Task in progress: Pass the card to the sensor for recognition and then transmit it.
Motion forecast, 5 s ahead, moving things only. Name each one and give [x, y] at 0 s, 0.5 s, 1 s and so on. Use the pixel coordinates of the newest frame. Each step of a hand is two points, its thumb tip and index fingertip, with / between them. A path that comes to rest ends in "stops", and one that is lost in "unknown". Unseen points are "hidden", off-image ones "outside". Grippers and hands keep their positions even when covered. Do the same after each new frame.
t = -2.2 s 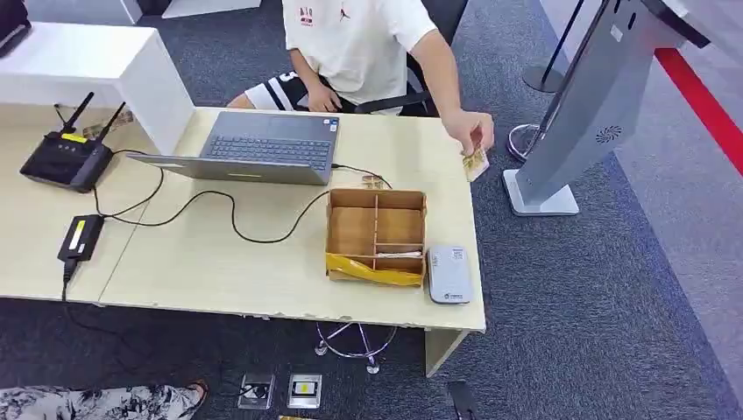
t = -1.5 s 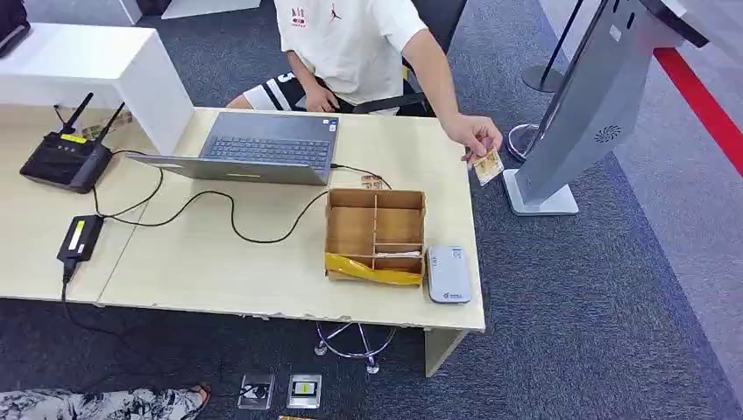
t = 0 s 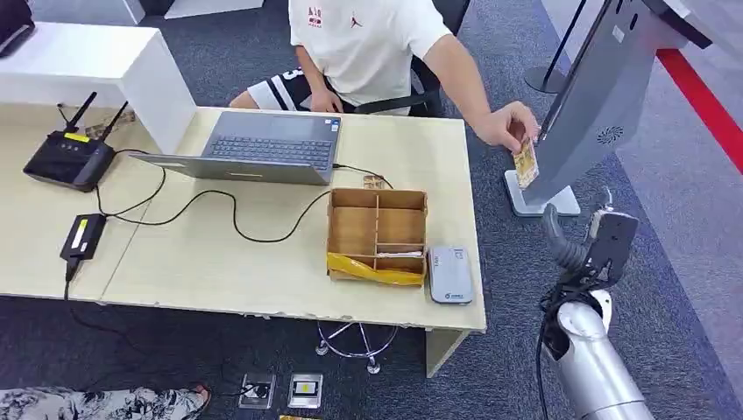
yellow printed card: [525, 162] [492, 166] [402, 179] [357, 191] [358, 200] [407, 199] [451, 215] [468, 242] [458, 266] [466, 263] [485, 246]
gray robot hand: [550, 207]/[605, 188] [477, 193]/[532, 142] [387, 206]/[421, 136] [359, 207]/[359, 168] [358, 208]/[352, 197] [411, 207]/[401, 195] [455, 222]/[444, 212] [471, 248]/[461, 240] [460, 271]/[450, 263] [468, 268]/[458, 260] [489, 252]/[479, 243]
human hand on the right: [517, 150]/[529, 140] [479, 145]/[488, 139] [391, 155]/[402, 162] [350, 174]/[344, 181] [344, 158]/[334, 152] [418, 166]/[424, 167] [440, 171]/[449, 176] [443, 172]/[450, 178] [444, 172]/[450, 178] [443, 168]/[453, 176] [441, 159]/[459, 172]

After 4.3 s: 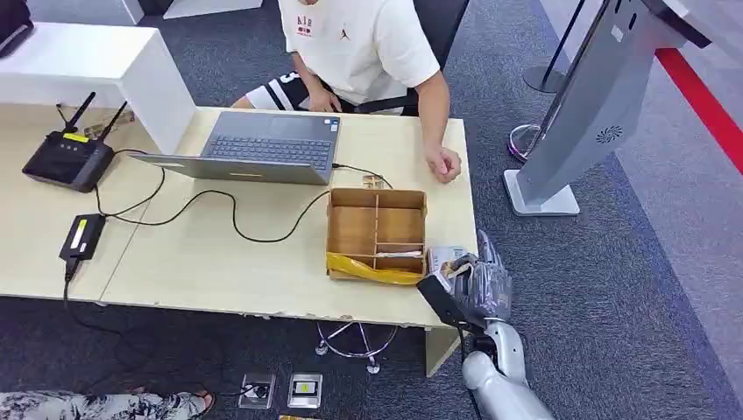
yellow printed card: [459, 269] [478, 253] [497, 236] [509, 226] [509, 226] [420, 115] hidden hidden hidden hidden hidden
gray robot hand: [460, 275]/[449, 267] [481, 258]/[470, 250] [502, 242]/[491, 233] [514, 232]/[504, 223] [514, 232]/[504, 223] [414, 123]/[404, 117] [370, 129]/[360, 124] [373, 135]/[362, 131] [374, 137]/[364, 132] [387, 141]/[379, 134] [446, 156]/[444, 135]
human hand on the right: [443, 172]/[450, 178] [442, 163]/[456, 174] [440, 154]/[462, 169] [449, 162]/[475, 179] [481, 203]/[507, 216] [460, 157]/[476, 167] [409, 82]/[406, 99] [370, 102]/[378, 115] [371, 107]/[378, 121] [368, 108]/[374, 121] [349, 92]/[350, 101]

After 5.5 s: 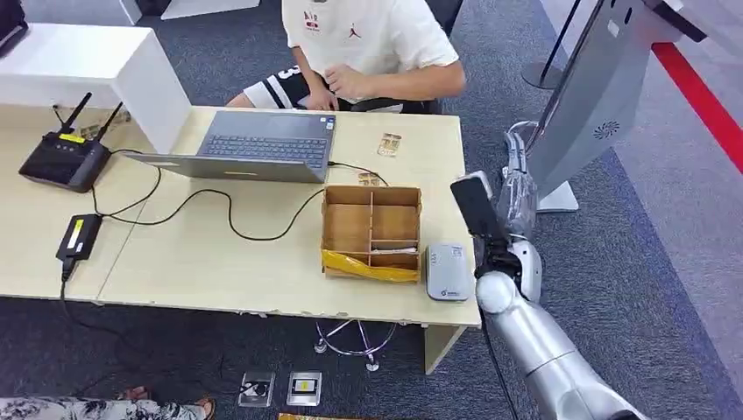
gray robot hand: [505, 172]/[509, 137] [438, 198]/[482, 137] [373, 270]/[379, 207] [365, 297]/[359, 237] [370, 280]/[366, 220] [371, 266]/[368, 207] [377, 259]/[376, 202] [384, 253]/[385, 197] [392, 255]/[393, 202] [401, 258]/[401, 208] [416, 253]/[416, 230]
human hand on the left: [337, 106]/[330, 114] [324, 106]/[315, 113] [316, 93]/[306, 99] [312, 80]/[300, 93] [310, 77]/[297, 92] stops
human hand on the right: [330, 75]/[326, 81] [326, 94]/[322, 103] stops

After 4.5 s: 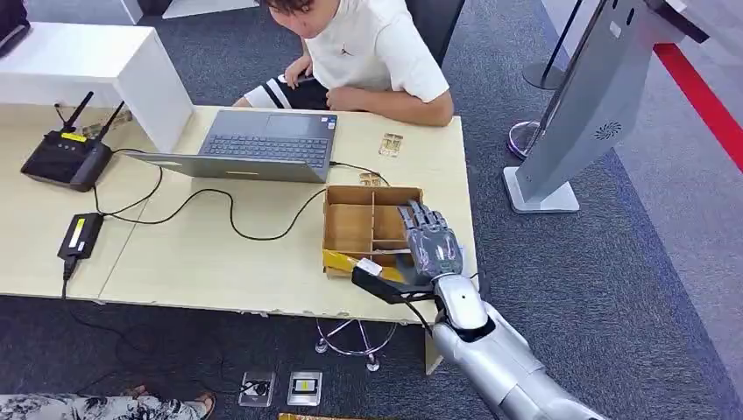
gray robot hand: [401, 258]/[401, 208] [416, 253]/[416, 230] [416, 258]/[417, 232] [412, 251]/[423, 197] [414, 243]/[427, 184] [399, 250]/[408, 190] [385, 257]/[389, 195] [378, 263]/[379, 202] [378, 258]/[378, 200] [377, 259]/[376, 203] [375, 262]/[373, 206]
human hand on the left: [309, 73]/[295, 87] [309, 73]/[294, 87] [309, 73]/[294, 88] [309, 73]/[294, 88] [309, 73]/[294, 87] [309, 73]/[294, 86] [310, 72]/[295, 86] [310, 73]/[295, 87] [313, 75]/[301, 84] [313, 81]/[303, 90] [313, 89]/[302, 98]

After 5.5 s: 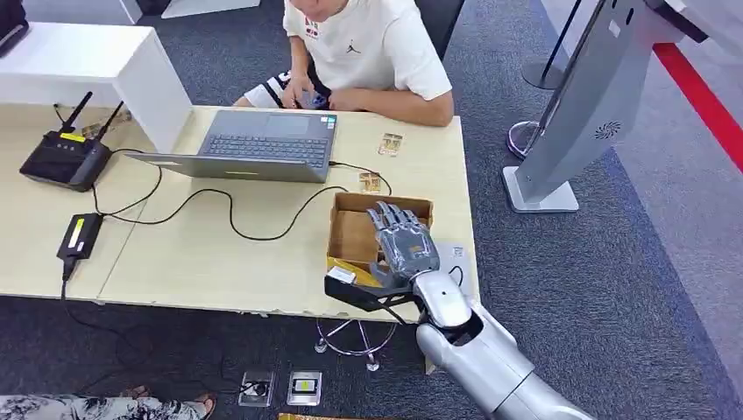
yellow printed card: hidden hidden [399, 248] [401, 247] [404, 248] [412, 248] [423, 247] [433, 234] [439, 185] [445, 136] [445, 100]
gray robot hand: [373, 265]/[369, 210] [381, 258]/[377, 210] [389, 255]/[390, 213] [398, 252]/[398, 221] [406, 253]/[404, 225] [417, 253]/[415, 228] [429, 249]/[428, 224] [438, 232]/[437, 207] [443, 185]/[439, 165] [448, 138]/[442, 123] [447, 104]/[438, 92]
human hand on the left: [313, 96]/[302, 106] [338, 101]/[330, 111] [318, 102]/[306, 108] [302, 97]/[292, 100] [292, 95]/[282, 100] [282, 86]/[271, 95] [265, 71]/[253, 77] [261, 61]/[250, 66] [262, 40]/[252, 48] [262, 19]/[254, 30] [264, 1]/[257, 16]
human hand on the right: [333, 93]/[329, 102] [341, 99]/[337, 108] [343, 99]/[338, 108] [340, 99]/[334, 107] [333, 99]/[326, 107] [329, 97]/[323, 105] [319, 84]/[313, 92] [326, 71]/[319, 79] [349, 87]/[345, 108] [372, 103]/[371, 138] [391, 117]/[394, 158]

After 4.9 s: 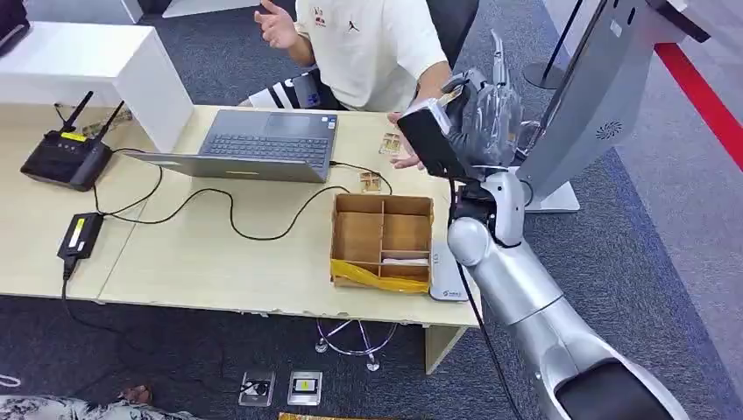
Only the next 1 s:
yellow printed card: [449, 96] [441, 120] hidden
gray robot hand: [453, 101]/[443, 89] [444, 121]/[434, 113] [442, 131]/[441, 116]
human hand on the left: [262, 2]/[255, 16] [270, 11]/[261, 27] [272, 16]/[262, 33]
human hand on the right: [390, 116]/[392, 161] [399, 124]/[385, 152] [405, 129]/[387, 144]

